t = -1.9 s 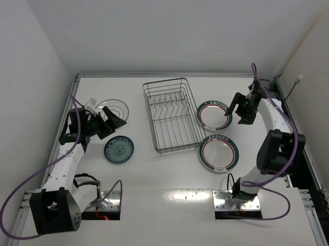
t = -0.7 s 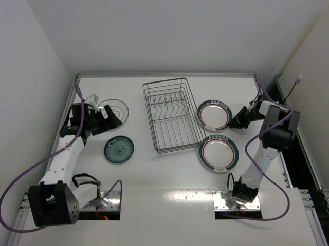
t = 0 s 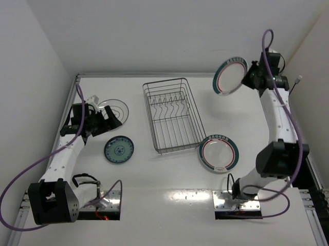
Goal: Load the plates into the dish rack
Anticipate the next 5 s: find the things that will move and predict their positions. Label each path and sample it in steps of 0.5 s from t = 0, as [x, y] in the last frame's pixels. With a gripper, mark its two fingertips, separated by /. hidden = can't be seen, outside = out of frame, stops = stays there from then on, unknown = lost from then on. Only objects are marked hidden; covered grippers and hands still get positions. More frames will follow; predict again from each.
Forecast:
green-and-red-rimmed white plate: [230, 76] [197, 93] [191, 98] [185, 97] stops
green-and-red-rimmed white plate: [218, 153] [218, 153] [218, 153] [218, 153] [218, 153] [220, 153] [225, 150] [225, 148] [225, 149] [223, 145] [219, 140]
robot's right gripper: [243, 81]/[243, 81] [209, 83]/[209, 83] [201, 86]/[201, 86] [190, 88]/[193, 87] [228, 98]/[239, 100] [230, 149]/[237, 157] [225, 156]/[230, 164] [226, 146]/[230, 154] [234, 141]/[240, 148] [240, 150]/[246, 158] [231, 151]/[231, 151]

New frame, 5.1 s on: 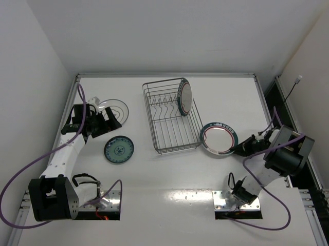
green-and-red-rimmed white plate: [219, 139] [227, 107] [197, 74] hidden hidden [178, 99] stops
white plate with thin dark rim: [112, 114] [112, 114] [112, 114] [112, 114] [112, 114] [112, 114] [112, 114] [112, 114] [114, 111] [116, 98] [131, 107]
robot's left gripper: [108, 131]/[121, 125] [108, 132]/[121, 126] [108, 132]/[122, 126] [108, 132]/[122, 126] [108, 132]/[122, 126] [98, 135]/[114, 127] [95, 137]/[108, 126] [101, 134]/[108, 124] [104, 124]/[105, 123] [101, 108]/[101, 108] [114, 114]/[114, 114]
robot's right gripper: [231, 150]/[231, 150] [237, 116]/[237, 116] [212, 78]/[212, 78] [192, 84]/[192, 84] [185, 90]/[185, 90] [180, 96]/[182, 96] [176, 89]/[185, 87] [179, 107]/[189, 106] [185, 116]/[195, 115] [176, 118]/[185, 116] [164, 122]/[173, 122]

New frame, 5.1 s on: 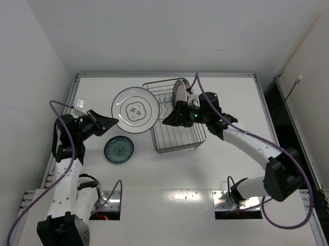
white plate with thin dark rim: [135, 110] [146, 114] [166, 97] hidden hidden [174, 99] stops
small blue patterned plate: [119, 149] [119, 149] [119, 149] [119, 149] [119, 149] [119, 149] [119, 149] [119, 149] [127, 140] [136, 117] [153, 120]
robot's left gripper: [118, 119]/[118, 119] [125, 127]/[125, 126] [107, 128]/[117, 122] [98, 133]/[111, 126] [98, 133]/[111, 126] [100, 134]/[112, 127] [105, 152]/[117, 139] [112, 167]/[120, 153] [119, 149]/[119, 149] [123, 124]/[123, 124] [139, 130]/[139, 130]
robot's right gripper: [163, 122]/[171, 123] [160, 120]/[160, 120] [186, 94]/[186, 94] [187, 90]/[187, 90] [180, 91]/[180, 91] [172, 102]/[177, 101] [170, 90]/[187, 86] [176, 110]/[192, 106] [180, 114]/[196, 110] [163, 128]/[175, 124] [158, 129]/[160, 129]

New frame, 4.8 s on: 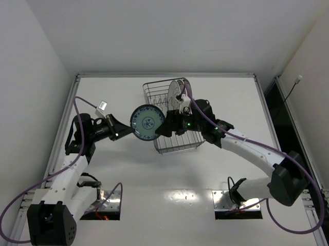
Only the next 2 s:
small blue patterned plate: [148, 122] [163, 115] hidden hidden [168, 106]
robot's left gripper: [135, 129]/[135, 129] [133, 132]/[140, 127] [126, 134]/[135, 129] [122, 136]/[132, 131] [121, 137]/[131, 132]
robot's right gripper: [156, 131]/[165, 129] [170, 121]/[170, 121] [178, 92]/[178, 92] [176, 101]/[176, 101] [171, 105]/[173, 104]

